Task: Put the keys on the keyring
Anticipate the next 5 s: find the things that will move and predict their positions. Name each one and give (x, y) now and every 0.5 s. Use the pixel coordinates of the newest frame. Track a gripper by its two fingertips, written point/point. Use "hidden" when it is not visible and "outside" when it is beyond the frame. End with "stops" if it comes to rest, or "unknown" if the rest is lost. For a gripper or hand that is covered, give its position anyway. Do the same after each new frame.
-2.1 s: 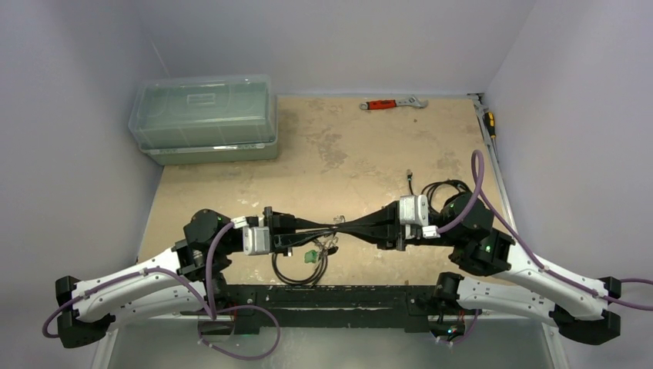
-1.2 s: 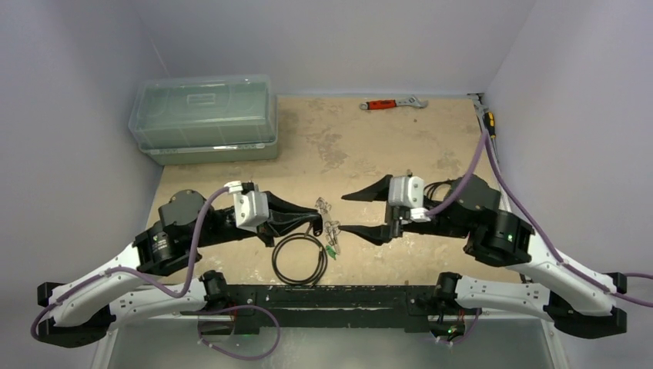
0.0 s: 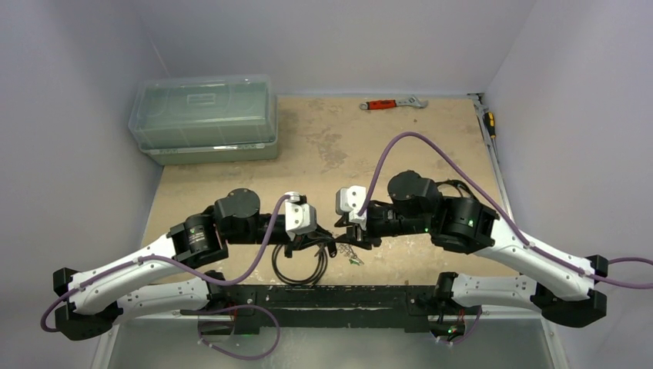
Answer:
large metal keyring plate: (340, 248) (329, 255) (328, 246) (338, 217) (343, 206) (345, 210) (346, 210) (344, 212) (345, 212) (341, 217) (340, 230)
key with green tag: (355, 261) (348, 267) (346, 262) (352, 239) (354, 229) (348, 235) (352, 233) (358, 230) (345, 233) (333, 234) (321, 241)
key with black fob: (333, 249) (334, 244) (337, 232) (341, 215) (341, 207) (342, 206) (345, 209) (344, 210) (339, 211) (341, 227) (333, 235)
robot's left gripper: (333, 236)/(333, 238) (333, 236)/(333, 238) (330, 224)/(332, 241) (330, 214)/(333, 223) (343, 203)/(348, 214) (346, 204)/(347, 205) (348, 208)/(349, 210) (352, 214)/(353, 216) (342, 209)/(347, 227) (334, 205)/(339, 221) (334, 204)/(337, 214)
robot's right gripper: (334, 238)/(334, 226) (334, 233)/(334, 231) (337, 230)/(337, 230) (346, 205)/(346, 205) (346, 198)/(346, 198) (347, 199)/(347, 199) (348, 196)/(348, 196) (345, 195)/(345, 195) (346, 193)/(346, 193) (344, 197)/(344, 197) (342, 210)/(342, 210)

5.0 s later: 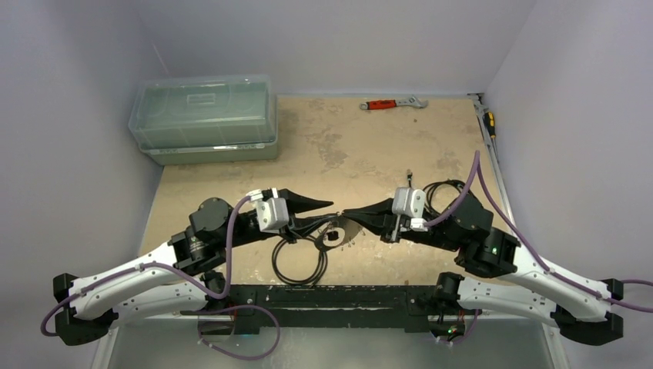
large metal keyring plate: (340, 231) (338, 230) (336, 232) (334, 233) (333, 234) (334, 236) (331, 237) (333, 237) (352, 233) stops
key with green tag: (320, 242) (325, 249) (334, 249) (342, 249) (350, 250) (323, 254) (317, 255) (321, 256) hidden hidden hidden
key with black fob: (333, 235) (339, 242) (338, 237) (338, 233) (338, 228) (332, 248) (328, 250) (332, 254) (342, 233) (344, 229) (346, 238)
robot's left gripper: (335, 203)/(337, 213) (336, 209)/(338, 219) (341, 213)/(342, 220) (345, 219)/(345, 221) (338, 218)/(338, 220) (335, 225)/(335, 227) (334, 226)/(334, 228) (333, 203)/(335, 235) (311, 193)/(323, 231) (338, 209)/(343, 241) (344, 214)/(347, 238)
robot's right gripper: (343, 211)/(343, 211) (343, 214)/(343, 214) (344, 217)/(344, 217) (342, 226)/(343, 219) (336, 232)/(339, 210) (336, 233)/(337, 219) (333, 227)/(333, 227) (335, 231)/(335, 231) (354, 219)/(354, 219) stops

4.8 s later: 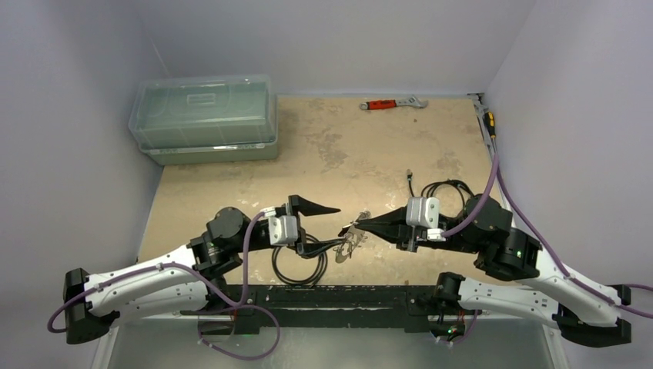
large metal keyring plate: (353, 236) (352, 239) (352, 244) (345, 244) (350, 228) (343, 225) (349, 208) (353, 188) (370, 148) (382, 127) (372, 129)
key with green tag: hidden hidden (341, 265) hidden hidden hidden (353, 227) (362, 201) (377, 158) (393, 135) (378, 137)
key with black fob: (344, 231) (347, 252) (336, 264) (331, 260) (339, 214) (338, 200) (341, 194) hidden hidden hidden hidden
robot's left gripper: (342, 212)/(346, 239) (346, 223)/(347, 232) (347, 219)/(350, 237) (350, 227)/(351, 228) (343, 210)/(344, 211) (341, 202)/(342, 203) (343, 193)/(343, 194) (340, 175)/(341, 176) (362, 136)/(363, 137) (373, 104)/(374, 105) (358, 110)/(359, 111)
robot's right gripper: (353, 222)/(353, 222) (352, 224)/(352, 224) (352, 227)/(352, 227) (349, 229)/(349, 229) (352, 216)/(352, 216) (348, 220)/(357, 198) (360, 206)/(378, 182) (371, 189)/(397, 171) (381, 179)/(410, 170) (385, 175)/(415, 173) (398, 175)/(426, 176)

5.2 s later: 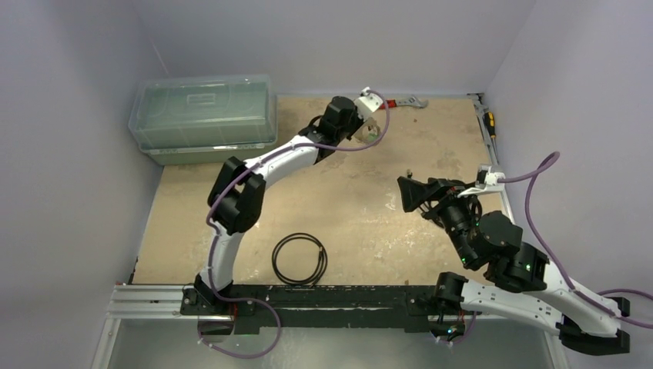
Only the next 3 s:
large metal keyring plate: (368, 129) (360, 151) (352, 174) (349, 181) stops
key with green tag: (373, 138) (364, 160) (354, 182) (351, 190) stops
robot's left gripper: (353, 118)/(354, 119) (341, 191)/(342, 192) (334, 209)/(335, 209) (322, 209)/(323, 210) (306, 193)/(332, 209) (271, 165)/(306, 171) (249, 169)/(285, 177)
robot's right gripper: (399, 176)/(427, 177) (396, 181)/(425, 181) (390, 185)/(420, 186) (378, 191)/(408, 191) (378, 190)/(408, 190) (373, 188)/(404, 188) (355, 196)/(384, 193)

